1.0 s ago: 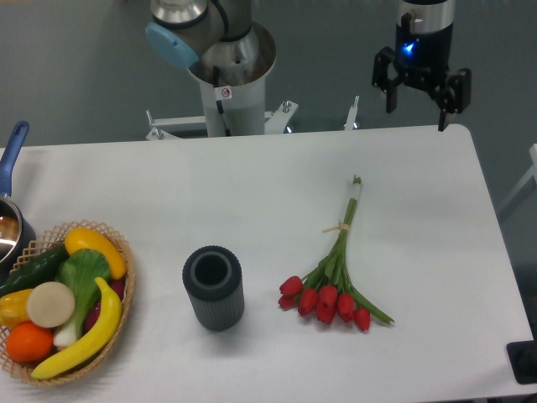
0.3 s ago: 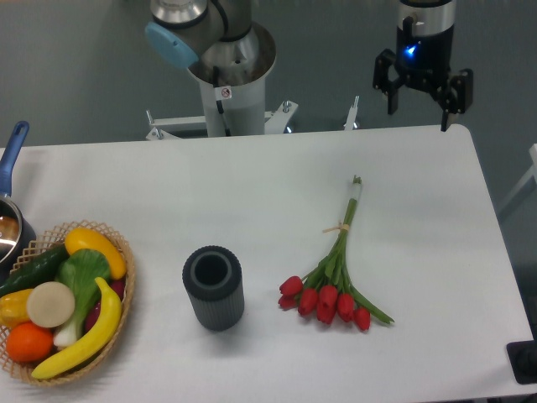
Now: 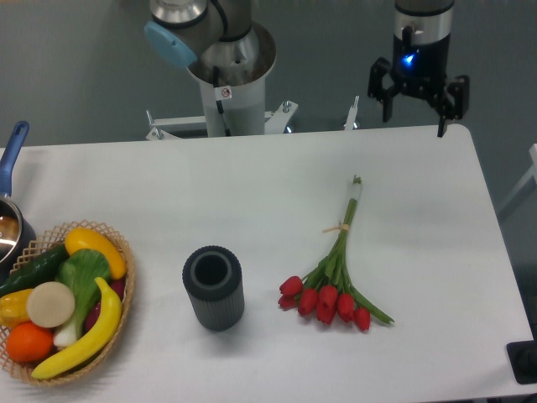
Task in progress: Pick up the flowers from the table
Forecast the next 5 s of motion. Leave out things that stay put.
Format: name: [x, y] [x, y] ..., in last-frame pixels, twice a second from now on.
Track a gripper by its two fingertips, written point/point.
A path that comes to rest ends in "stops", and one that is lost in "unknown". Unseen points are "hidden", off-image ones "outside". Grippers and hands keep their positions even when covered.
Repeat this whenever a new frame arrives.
gripper: [440, 133]/[389, 120] [419, 160]/[368, 150] [391, 200]/[343, 189] [376, 227]/[330, 215] [366, 244]/[323, 230] [361, 254]/[320, 238] [361, 261]/[321, 245] [358, 261]/[318, 245] [358, 263]/[319, 247] [353, 266]/[321, 253] [349, 265]/[323, 254]

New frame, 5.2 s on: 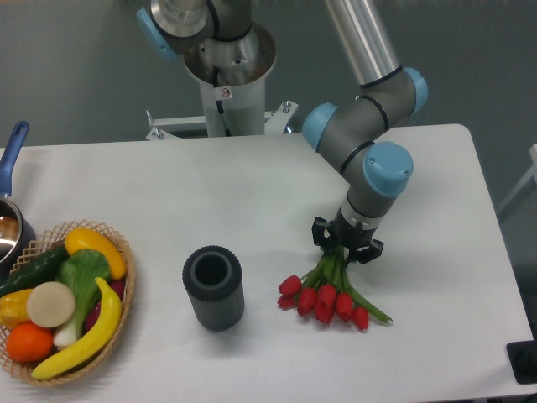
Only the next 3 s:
bunch of red tulips: [335, 269] [337, 268] [340, 266] [346, 261] [364, 240] [383, 219] [393, 207]
gripper: [346, 264]/[324, 255] [343, 262]/[326, 256] [343, 262]/[329, 257] [355, 255]/[339, 250] [364, 240]/[345, 234] [381, 219]/[360, 213] [392, 211]/[370, 204]

